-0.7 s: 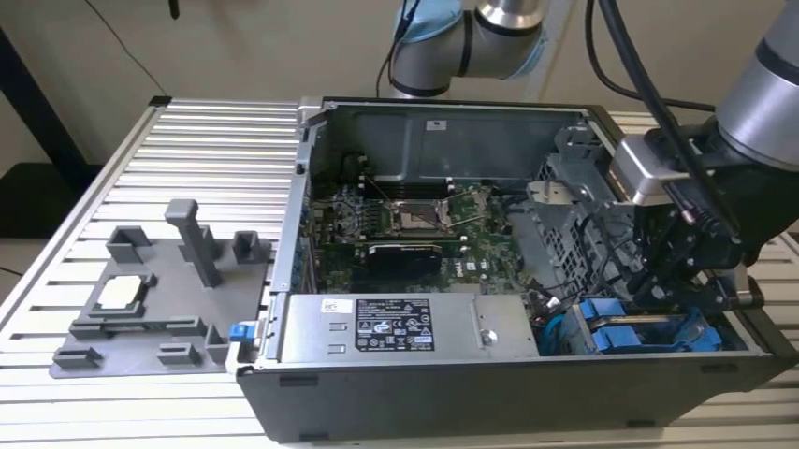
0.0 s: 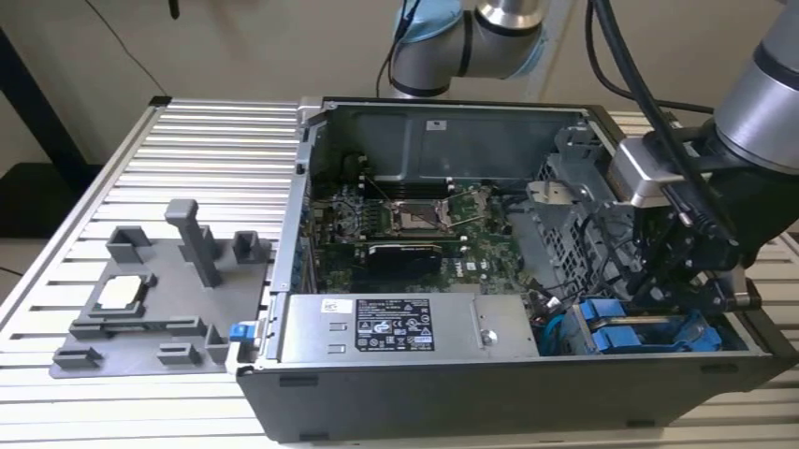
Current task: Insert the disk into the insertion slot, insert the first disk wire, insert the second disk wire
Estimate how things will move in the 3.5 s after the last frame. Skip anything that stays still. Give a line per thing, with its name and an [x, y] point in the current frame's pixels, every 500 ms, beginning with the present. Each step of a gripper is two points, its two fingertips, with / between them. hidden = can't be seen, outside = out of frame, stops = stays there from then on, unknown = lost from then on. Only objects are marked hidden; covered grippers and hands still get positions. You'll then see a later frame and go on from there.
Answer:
gripper: [639, 295]/[643, 300] [638, 296]/[642, 302] [637, 297]/[641, 303] [635, 294]/[642, 307] [635, 292]/[643, 305] [639, 287]/[646, 300] [650, 274]/[658, 287] [652, 271]/[660, 284]

